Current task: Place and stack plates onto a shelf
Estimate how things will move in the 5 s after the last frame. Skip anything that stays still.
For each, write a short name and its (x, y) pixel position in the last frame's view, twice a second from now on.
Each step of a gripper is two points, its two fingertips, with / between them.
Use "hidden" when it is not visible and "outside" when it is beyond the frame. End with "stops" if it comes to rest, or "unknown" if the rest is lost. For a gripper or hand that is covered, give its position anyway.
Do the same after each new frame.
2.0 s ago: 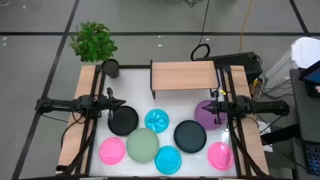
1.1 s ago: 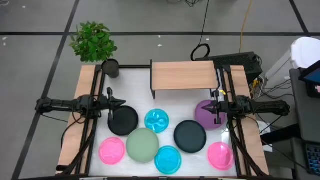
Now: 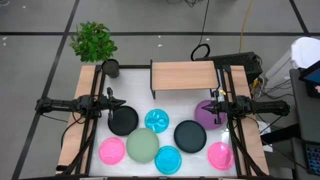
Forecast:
robot's left gripper: (126, 102)/(126, 102) (126, 102)/(126, 102) (126, 102)/(126, 102) (126, 102)/(126, 102) (126, 102)/(126, 102) (126, 102)/(126, 102) (126, 102)/(126, 102) (126, 102)/(126, 102) (124, 100)/(124, 100) (117, 91)/(117, 91) (127, 96)/(127, 96)
robot's right gripper: (201, 108)/(201, 108) (201, 108)/(201, 108) (201, 108)/(201, 108) (201, 108)/(201, 108) (201, 108)/(201, 108) (203, 105)/(203, 105) (205, 96)/(205, 96) (201, 92)/(201, 92) (200, 91)/(200, 91) (196, 94)/(196, 94) (193, 108)/(193, 108)

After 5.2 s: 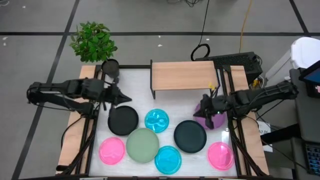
dark teal plate: (190, 136) (190, 136) (190, 136) (190, 135) (189, 134) (188, 131) (186, 126) (186, 117) (187, 105) (194, 86) (197, 77)
robot's left gripper: (133, 100)/(133, 100) (141, 110)/(141, 110) (147, 112)/(147, 112) stops
robot's right gripper: (193, 116)/(193, 116) (198, 137)/(198, 137) (201, 152)/(200, 149) (202, 154)/(200, 150) (198, 149)/(198, 148) (195, 147)/(195, 147) (193, 143)/(193, 143) (193, 133)/(193, 133) (193, 120)/(193, 120) (197, 103)/(197, 103) (199, 87)/(199, 87)

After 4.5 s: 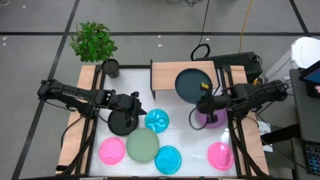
dark teal plate: (194, 86) (197, 77) (199, 72) stops
robot's left gripper: (147, 113)/(147, 114) (148, 113)/(148, 113) (148, 113)/(148, 113) (148, 113)/(148, 113) (148, 113)/(148, 114) (148, 114)/(148, 114) (147, 116)/(147, 117) (140, 123)/(140, 123) (129, 136)/(129, 136) (114, 140)/(115, 143) (107, 136)/(109, 141)
robot's right gripper: (197, 103)/(197, 103) (199, 87)/(199, 87) (198, 87)/(198, 87) (198, 87)/(198, 87) (199, 86)/(199, 86) (199, 86)/(199, 85) (200, 87)/(200, 84) (194, 100)/(195, 96) (186, 130)/(185, 125) (186, 134)/(186, 130) (187, 134)/(186, 130)

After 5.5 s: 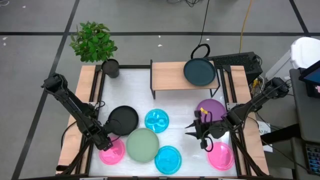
translucent pink plate: (112, 151) (112, 152) (113, 152) (114, 152) (114, 152) (114, 152) (112, 150) (121, 134) (137, 112) (154, 89) (164, 75)
robot's left gripper: (106, 137)/(108, 142) (108, 140)/(109, 142) (108, 141)/(108, 141) (109, 140)/(109, 140) (110, 139)/(111, 140) (111, 140)/(111, 140) (107, 139)/(107, 139) (114, 123)/(114, 123) (132, 95)/(132, 95) (146, 75)/(146, 75) (153, 67)/(153, 67)

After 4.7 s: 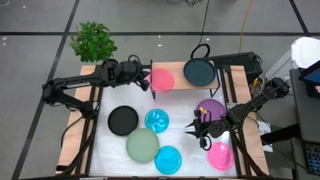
translucent pink plate: (161, 80) (166, 72) (166, 69) (168, 70) (168, 73) (168, 76) stops
robot's left gripper: (150, 72)/(150, 72) (155, 66)/(155, 66) (155, 64)/(155, 64) (157, 66)/(157, 66) (156, 66)/(157, 66) (156, 67)/(157, 67) (155, 75)/(156, 76) (147, 100)/(147, 101) (141, 121)/(141, 123) (137, 132)/(137, 133) (137, 132)/(137, 134)
robot's right gripper: (185, 132)/(184, 127) (185, 132)/(185, 127) (185, 132)/(185, 127) (185, 132)/(185, 127) (186, 133)/(185, 128) (186, 132)/(185, 128) (186, 132)/(185, 128) (189, 132)/(189, 128) (202, 132)/(202, 128) (206, 128)/(207, 125) (208, 128)/(209, 125)

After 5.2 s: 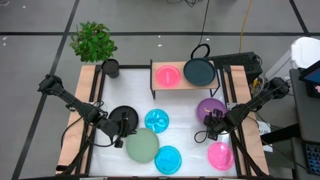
purple plate: (212, 112) (209, 115) (205, 117) (200, 118) (196, 116) (196, 106) (198, 92) (200, 78) (202, 67) (200, 70) (201, 71)
robot's left gripper: (137, 132)/(137, 134) (137, 132)/(137, 134) (137, 131)/(137, 133) (138, 131)/(137, 132) (138, 129)/(138, 131) (141, 131)/(141, 132) (147, 128)/(147, 129) (150, 125)/(150, 127) stops
robot's right gripper: (208, 127)/(208, 125) (206, 128)/(206, 128) (203, 129)/(203, 129) (198, 131)/(198, 131) (195, 130)/(195, 130) (196, 124)/(196, 124) (199, 110)/(199, 110) (201, 88)/(201, 88) (197, 81)/(197, 81) (196, 83)/(196, 83) (195, 83)/(195, 83)

